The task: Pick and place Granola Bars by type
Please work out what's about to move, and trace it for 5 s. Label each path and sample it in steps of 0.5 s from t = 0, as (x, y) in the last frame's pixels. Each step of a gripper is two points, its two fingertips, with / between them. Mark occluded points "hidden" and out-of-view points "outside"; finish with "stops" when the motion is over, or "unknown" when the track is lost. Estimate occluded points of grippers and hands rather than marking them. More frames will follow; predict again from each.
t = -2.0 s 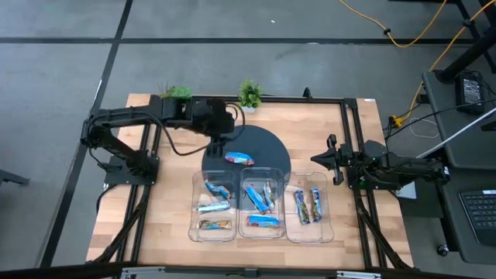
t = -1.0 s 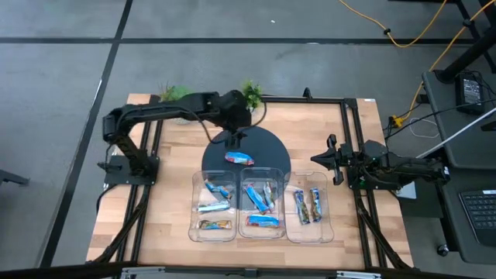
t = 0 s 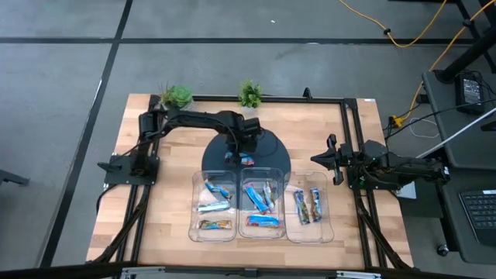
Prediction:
blue wrapped granola bar: (239, 158) (239, 158) (239, 157) (246, 142) (251, 129) (243, 144) (246, 173) (269, 181) (271, 194) (265, 208) (263, 214)
robot's left gripper: (241, 153)/(239, 164) (241, 156)/(239, 166) (240, 157)/(239, 160) (247, 143)/(247, 145) (253, 132)/(253, 133) (244, 144)/(244, 145) (247, 173)/(247, 174) (278, 181)/(277, 182) (276, 196)/(276, 196) (261, 208)/(262, 213) (239, 176)/(240, 191)

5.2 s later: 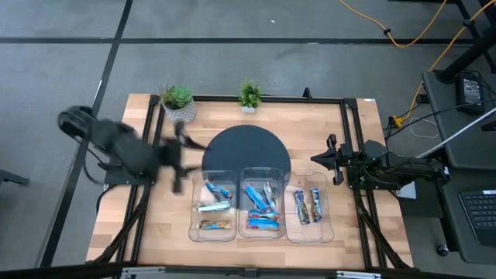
robot's left gripper: (213, 151)/(213, 165) (176, 129)/(176, 137) (181, 138)/(181, 145) (196, 151)/(195, 157) stops

